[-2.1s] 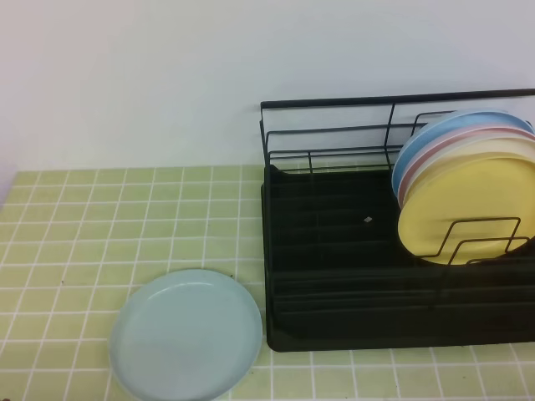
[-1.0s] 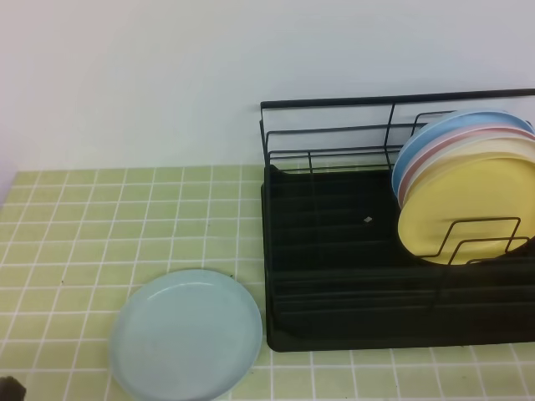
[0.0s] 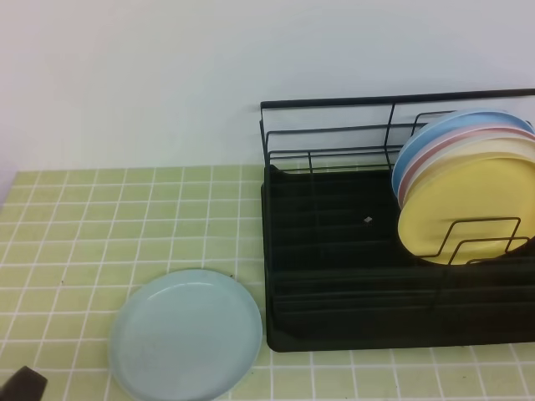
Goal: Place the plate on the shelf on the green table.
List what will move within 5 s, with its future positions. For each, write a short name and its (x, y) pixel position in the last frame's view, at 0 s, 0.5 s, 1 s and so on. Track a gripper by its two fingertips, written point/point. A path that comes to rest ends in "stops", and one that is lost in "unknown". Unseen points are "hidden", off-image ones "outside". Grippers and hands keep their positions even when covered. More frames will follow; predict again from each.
pale green plate: (186, 336) (186, 336) (186, 336) (186, 336) (186, 336) (186, 336) (187, 335) (190, 333) (192, 330) (184, 290) (211, 238)
left gripper: (33, 371)/(43, 380) (41, 352)/(51, 368) (70, 321)/(74, 363) (107, 335)/(110, 357) (118, 296)/(118, 327) (128, 289)/(130, 324) (131, 293)/(128, 328) (131, 292)/(123, 326) (131, 287)/(125, 317) (117, 252)/(113, 272) (127, 214)/(125, 226)
right gripper: outside outside outside (522, 322)/(523, 339) (509, 367)/(511, 384) (507, 382)/(509, 396) (507, 385)/(509, 398) (507, 385)/(509, 398) (507, 386)/(509, 398) (507, 387)/(509, 399) outside

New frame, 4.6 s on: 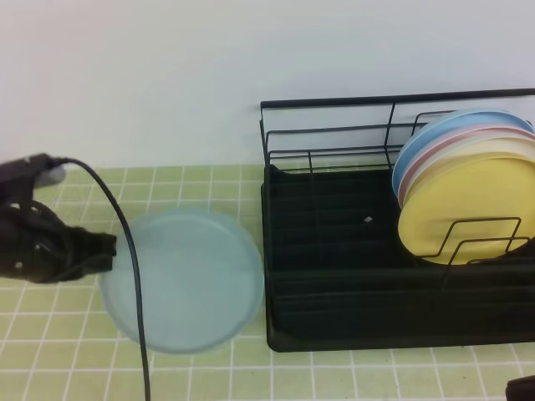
pale green plate: (181, 281) (218, 227) (297, 228) (370, 259) (396, 269) (400, 266) (427, 265) (475, 248) (530, 188) (533, 188) (533, 184)
left gripper: (114, 244)/(110, 261) (130, 206)/(128, 217) (194, 202)/(192, 210) (257, 221)/(255, 229) (278, 227)/(277, 235) (282, 222)/(280, 230) (301, 231)/(295, 242) (314, 248)/(304, 262) (270, 259)/(266, 270) (177, 249)/(179, 283) (104, 243)/(111, 295)
right gripper: (507, 387)/(509, 399) outside (512, 249)/(513, 277) (509, 257)/(513, 284) (507, 266)/(513, 284) (509, 269)/(514, 280) outside outside outside outside outside

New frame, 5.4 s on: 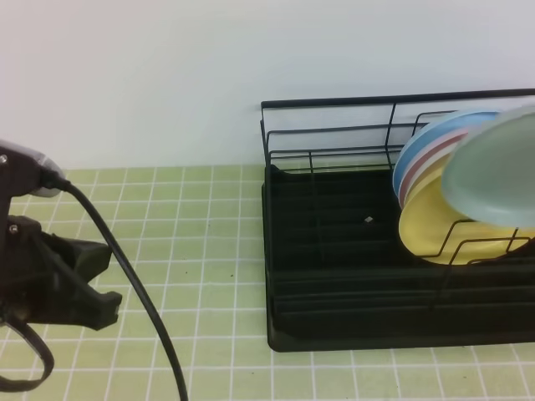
pale green plate: (526, 165) (513, 174) (504, 189) (494, 204) (485, 220) (483, 224) (480, 228) (478, 231) (482, 233) (483, 230) (483, 228)
left gripper: (109, 253)/(119, 304) (107, 251)/(117, 303) (107, 250)/(117, 303) (108, 250)/(118, 302) (108, 250)/(118, 302) (108, 253)/(117, 305) (107, 257)/(117, 308) (107, 261)/(116, 311) stops
right gripper: outside outside outside outside outside outside outside outside (524, 226)/(532, 249) (519, 221)/(524, 251) (498, 220)/(517, 265)

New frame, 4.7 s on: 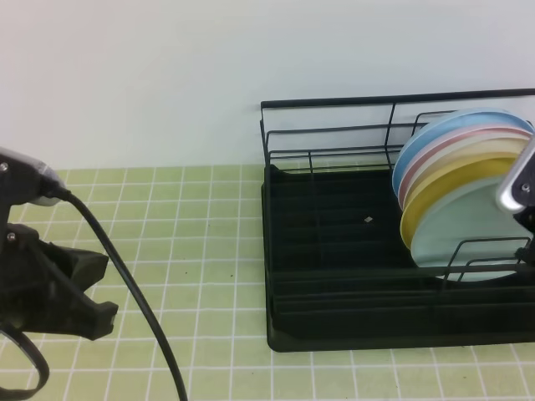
left gripper: (106, 262)/(115, 312) (106, 262)/(115, 314) (105, 289)/(108, 352) (104, 316)/(101, 390) (103, 320)/(99, 396) (67, 306)/(66, 396) outside outside outside outside outside
right gripper: (515, 217)/(518, 253) (487, 221)/(517, 272) outside outside outside outside outside outside outside outside outside

